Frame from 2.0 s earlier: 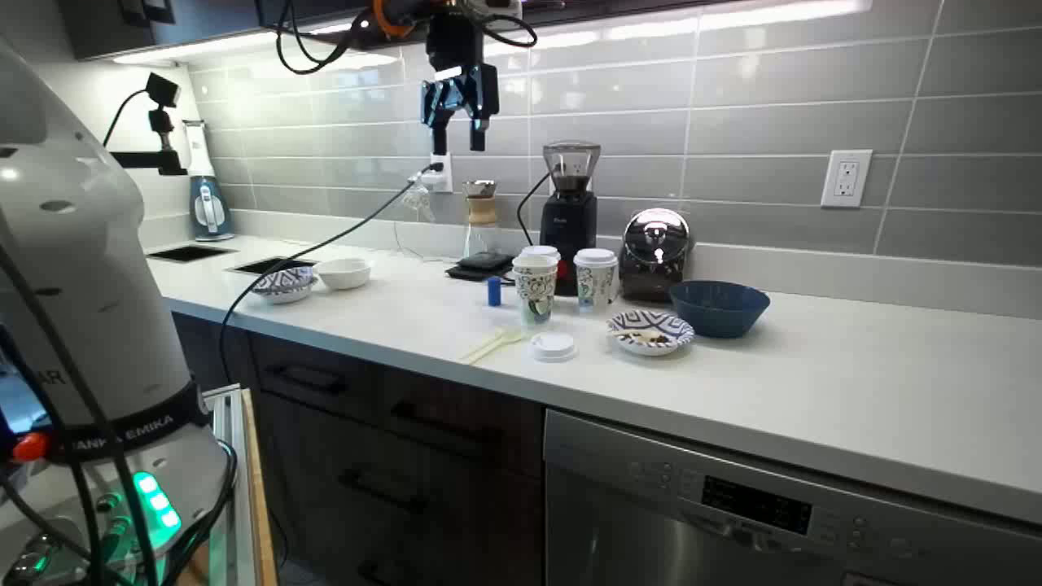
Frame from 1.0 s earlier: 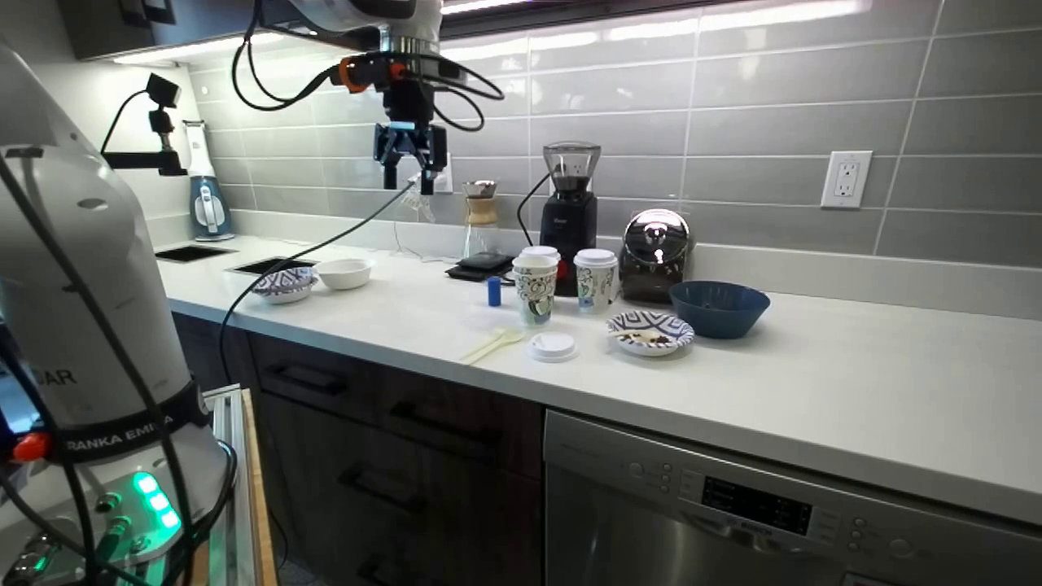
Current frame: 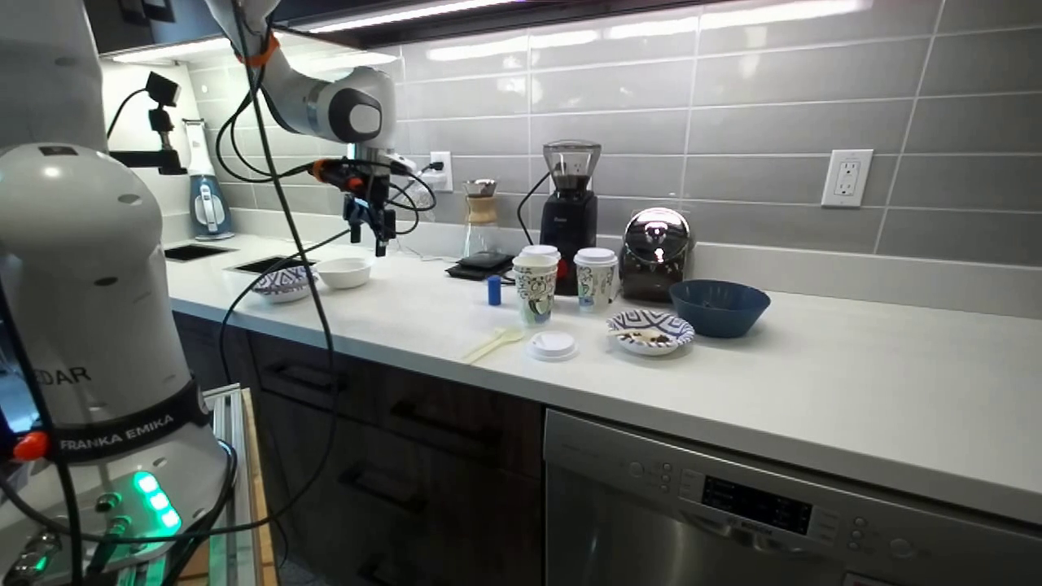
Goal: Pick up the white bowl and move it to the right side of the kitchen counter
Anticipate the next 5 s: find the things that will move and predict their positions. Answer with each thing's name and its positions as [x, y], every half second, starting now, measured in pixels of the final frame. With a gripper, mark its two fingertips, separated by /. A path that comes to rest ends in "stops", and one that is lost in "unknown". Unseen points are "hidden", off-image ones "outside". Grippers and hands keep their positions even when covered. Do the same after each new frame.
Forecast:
white bowl: [342, 273] [342, 273] [342, 273] [342, 273] [342, 273] [342, 273] [348, 271] [364, 265] [395, 262] [412, 268] [422, 275]
gripper: [380, 255]/[357, 243] [376, 261]/[354, 248] [376, 261]/[354, 248] [368, 273]/[347, 258] [366, 279]/[345, 263] [361, 282]/[349, 272] [359, 278]/[357, 277] [376, 270]/[375, 269] [403, 273]/[402, 272] [415, 278]/[415, 277] [417, 289]/[417, 288]

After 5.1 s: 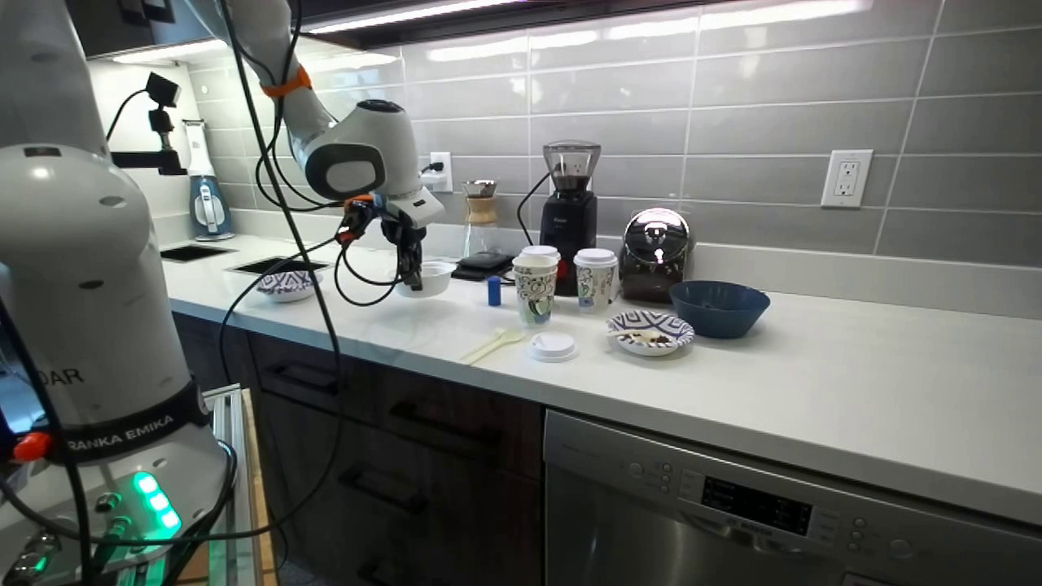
white bowl: [425, 277] [428, 275] [467, 264] [480, 273] [471, 279] [467, 298] [466, 305] stops
patterned paper cup without lid: [536, 290] [536, 290] [536, 290] [536, 290] [529, 288] [531, 291] [532, 296] [532, 303] [531, 310] stops
gripper: [417, 289]/[417, 288] [420, 288]/[420, 286] [456, 274]/[457, 273] [474, 287]/[474, 285] [465, 292]/[465, 291] [456, 310]/[457, 309] [458, 319]/[458, 317] [458, 320]/[458, 318] [456, 318]/[456, 316] [467, 307]/[468, 291] [510, 267]/[512, 236]

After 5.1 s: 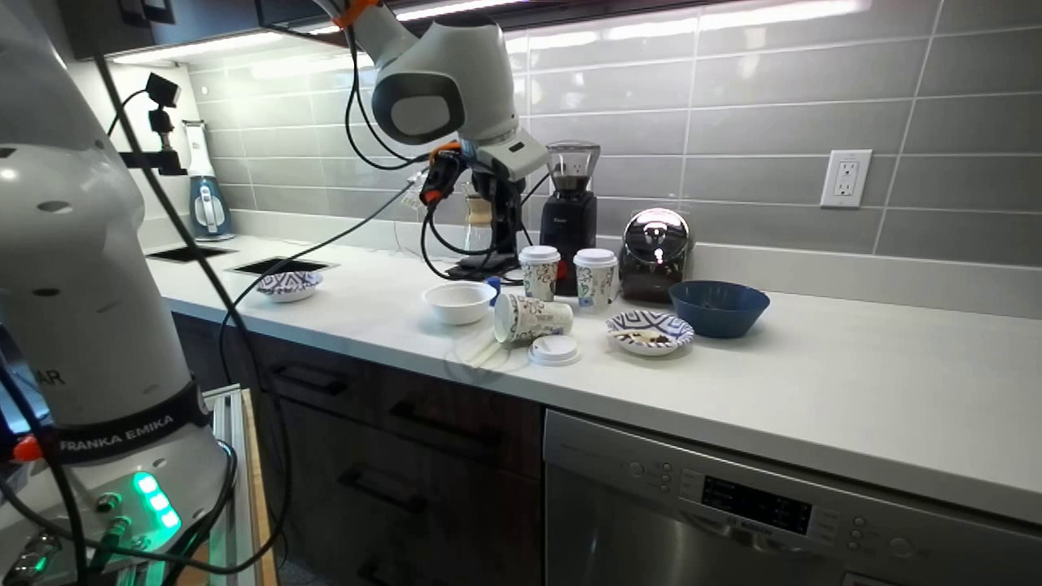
patterned paper cup without lid: [531, 317] [531, 317] [531, 317] [532, 316] [534, 314] [536, 312] [543, 309] [549, 306] [554, 296] [545, 250] [508, 218]
gripper: [513, 264]/[516, 233] [502, 281]/[523, 250] [500, 282]/[521, 251] [489, 298]/[520, 270] [490, 306]/[523, 281] [514, 296]/[528, 284] [531, 281]/[533, 280] [532, 280]/[533, 278] [545, 286]/[546, 285] [528, 236]/[528, 235] [497, 207]/[497, 207]

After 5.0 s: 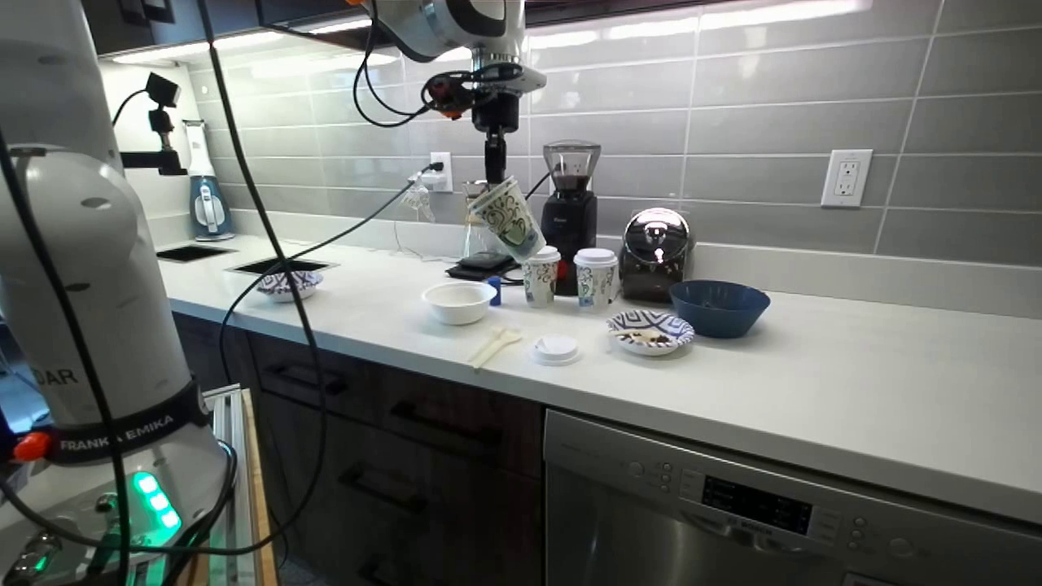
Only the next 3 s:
patterned paper cup without lid: [508, 218] [514, 254] [522, 278] [530, 286] stops
gripper: [497, 207]/[497, 207] [504, 243]/[504, 242] [513, 263]/[513, 262] [524, 264]/[523, 261] [529, 260]/[526, 252] [533, 240]/[523, 225] [544, 224]/[521, 201]

